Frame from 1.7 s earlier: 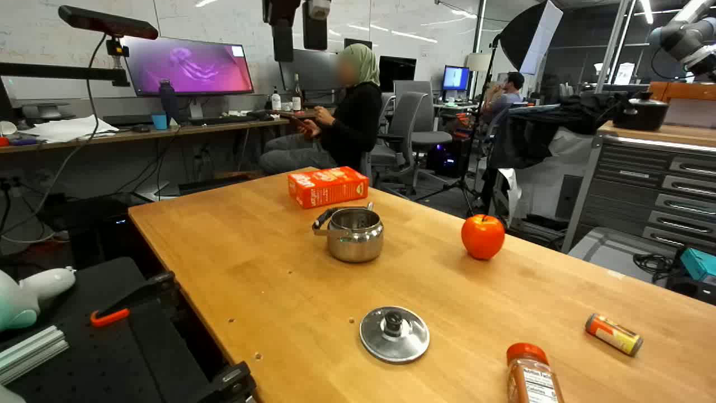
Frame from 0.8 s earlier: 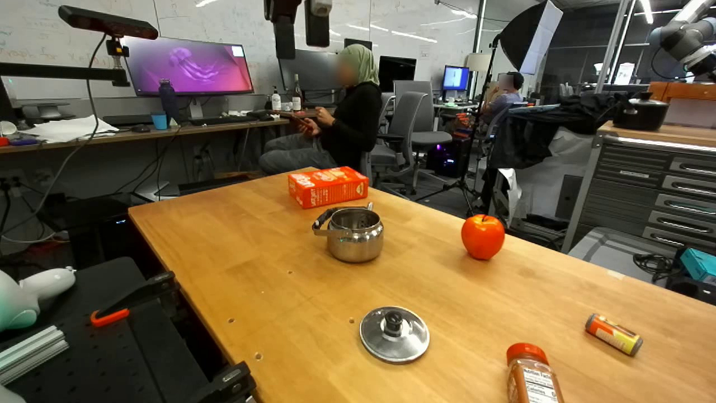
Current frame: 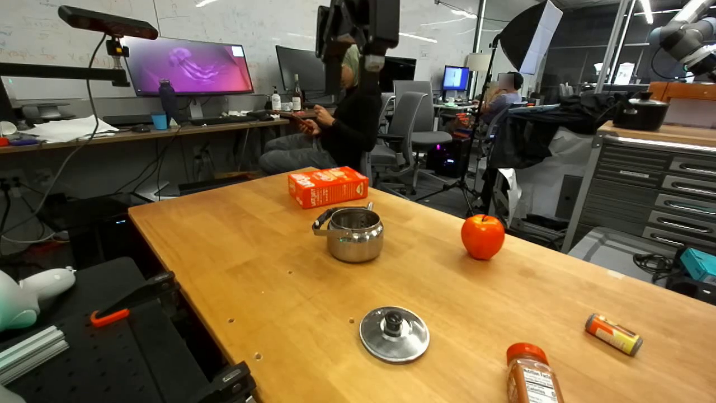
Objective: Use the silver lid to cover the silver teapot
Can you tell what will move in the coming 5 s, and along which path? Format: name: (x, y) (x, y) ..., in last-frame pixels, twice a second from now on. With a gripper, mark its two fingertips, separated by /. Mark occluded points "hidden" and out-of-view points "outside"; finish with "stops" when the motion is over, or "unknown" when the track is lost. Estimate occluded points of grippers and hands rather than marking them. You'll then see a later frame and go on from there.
gripper: (368, 95)/(334, 95) (409, 138)/(371, 130) (429, 179)/(388, 164) (442, 231)/(399, 207) (460, 279)/(410, 247) (455, 315)/(401, 281) (446, 331)/(388, 298) (437, 336)/(375, 306) (423, 332)/(362, 307) (425, 330)/(367, 308) (416, 334)/(376, 318)

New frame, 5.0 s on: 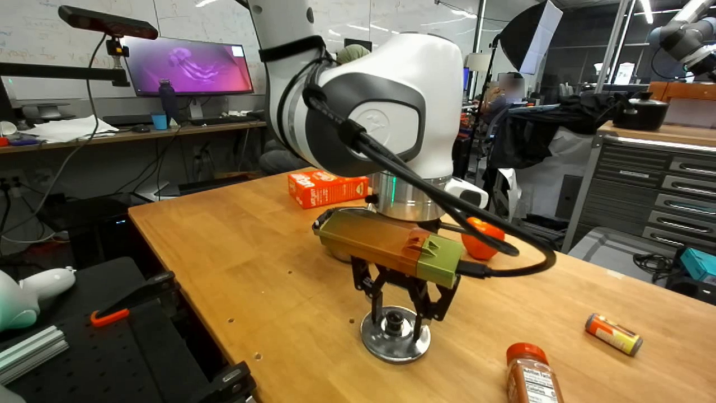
silver lid with black knob: (395, 334) (400, 333) (403, 331) (402, 316) (394, 287) (377, 253) (368, 233) (359, 215) stops
gripper: (416, 334)/(376, 318) (410, 324)/(393, 318) (412, 324)/(394, 317) (414, 312)/(396, 305) (406, 281)/(389, 275) (387, 248)/(373, 243) (373, 221)/(360, 217) (366, 209)/(355, 205) stops

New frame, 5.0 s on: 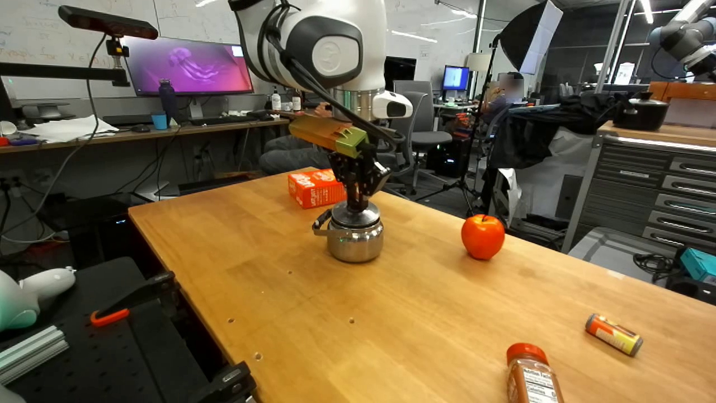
silver lid with black knob: (356, 214) (359, 214) (361, 216) (364, 218) (363, 224) stops
gripper: (362, 208)/(352, 204) (366, 209)/(356, 204) (367, 209)/(357, 205) (370, 213)/(360, 209) (370, 221)/(359, 217) (368, 222)/(358, 218) (370, 223)/(358, 218) (381, 220)/(350, 208) (385, 202)/(350, 190) (384, 201)/(344, 189) (377, 205)/(331, 191)

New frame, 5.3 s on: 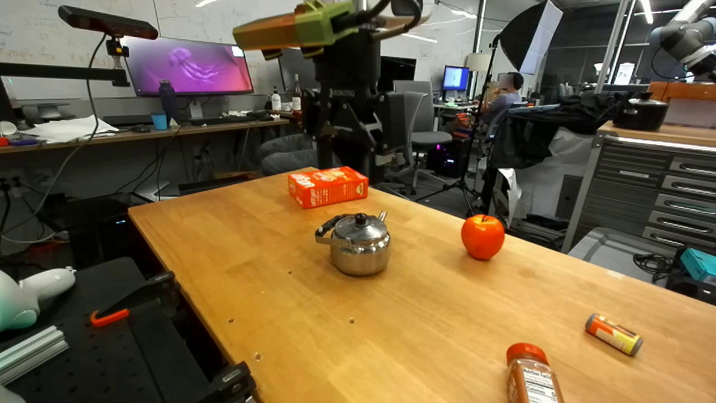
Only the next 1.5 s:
gripper: (376, 184)/(328, 171) (352, 131)/(300, 116) (319, 78)/(266, 66) unknown

